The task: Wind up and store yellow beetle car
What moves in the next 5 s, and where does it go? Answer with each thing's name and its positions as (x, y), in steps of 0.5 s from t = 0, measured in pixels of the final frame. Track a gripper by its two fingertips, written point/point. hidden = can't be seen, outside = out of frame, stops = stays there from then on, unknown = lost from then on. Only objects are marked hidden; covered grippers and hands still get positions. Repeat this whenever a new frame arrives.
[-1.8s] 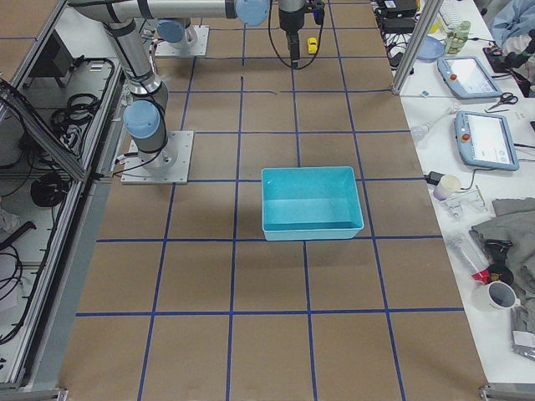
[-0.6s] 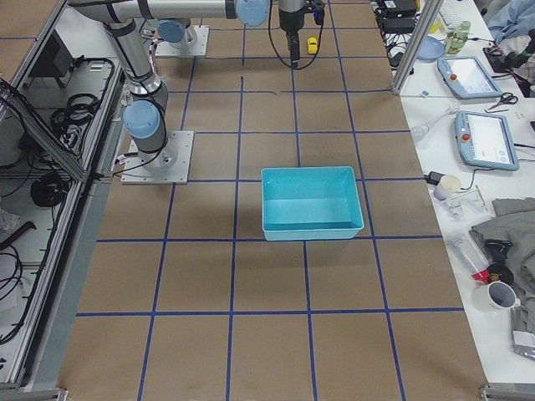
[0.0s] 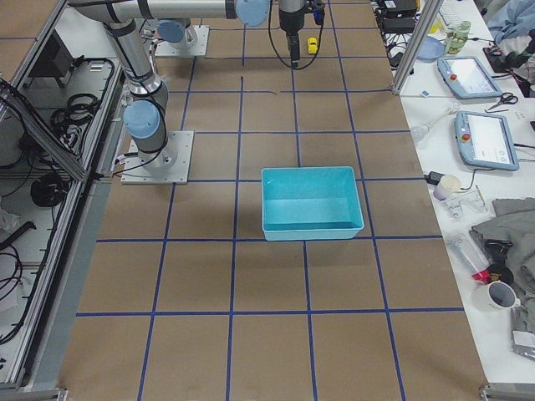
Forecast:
robot's left gripper: outside outside outside outside outside (294, 4)/(312, 9) (297, 21)/(315, 23) (302, 33)/(319, 34) (306, 44)/(324, 44) stops

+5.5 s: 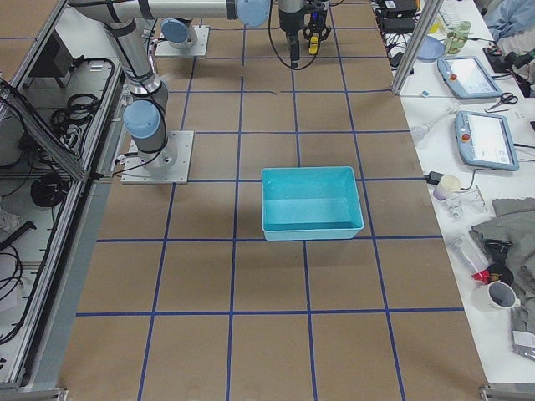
yellow beetle toy car: (313, 45) (317, 43) (317, 42) (316, 41) (315, 41) (314, 39) (314, 37) (313, 36) (312, 34) (312, 36) (313, 52)
robot's left gripper: (310, 48)/(319, 48) (314, 46)/(322, 46) (316, 46)/(324, 45) (315, 47)/(323, 47) (312, 46)/(320, 46) (312, 43)/(319, 43) (310, 40)/(318, 40) (310, 38)/(317, 38) (309, 37)/(317, 37) (309, 35)/(317, 35) (305, 24)/(322, 25)

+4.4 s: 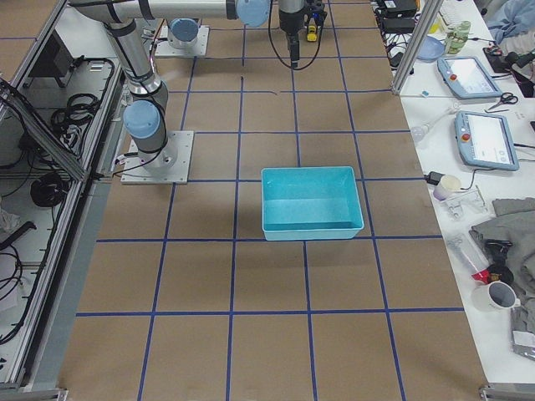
yellow beetle toy car: (312, 33) (313, 49) (315, 74) (318, 112) (321, 133) (324, 154) (324, 159) stops
robot's left gripper: (308, 36)/(316, 36) (305, 27)/(322, 27) (304, 6)/(320, 9) outside outside outside outside outside stops
robot's right gripper: (291, 51)/(294, 67) (291, 51)/(294, 67) (291, 51)/(294, 67) (291, 51)/(295, 68) (292, 53)/(295, 69) (299, 68)/(303, 82) (299, 84)/(312, 97) (285, 99)/(305, 109) (296, 130)/(318, 131) (307, 148)/(329, 147) (315, 150)/(338, 150)

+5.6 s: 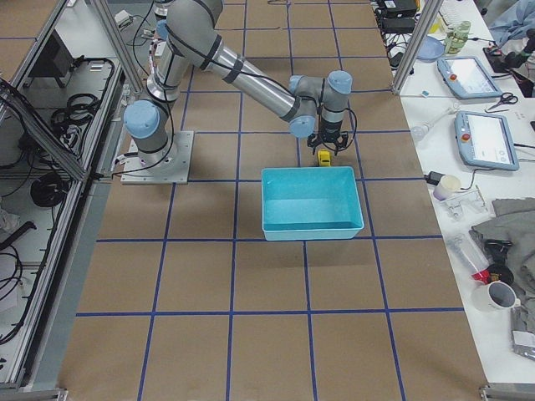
yellow beetle toy car: (324, 159) (326, 156) (327, 153) (324, 137) (322, 156) (319, 177) (316, 193) (312, 202) (308, 211) stops
robot's right gripper: (314, 154)/(335, 155) (319, 157)/(330, 158) (321, 149)/(331, 149) (318, 131)/(329, 131) (318, 142)/(330, 141) (314, 170)/(326, 169) (308, 190)/(320, 189) (305, 199)/(317, 198) (302, 207)/(314, 207) (300, 208)/(312, 208) (295, 205)/(317, 206)

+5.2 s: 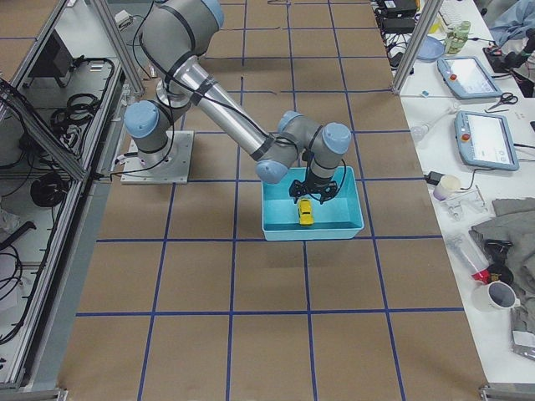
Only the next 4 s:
robot's right gripper: (296, 201)/(320, 202) (294, 178)/(321, 178) (282, 145)/(312, 146) (278, 117)/(308, 121) (284, 81)/(312, 87) (281, 51)/(303, 59) (283, 39)/(296, 52) (290, 36)/(295, 51) (297, 35)/(299, 50)

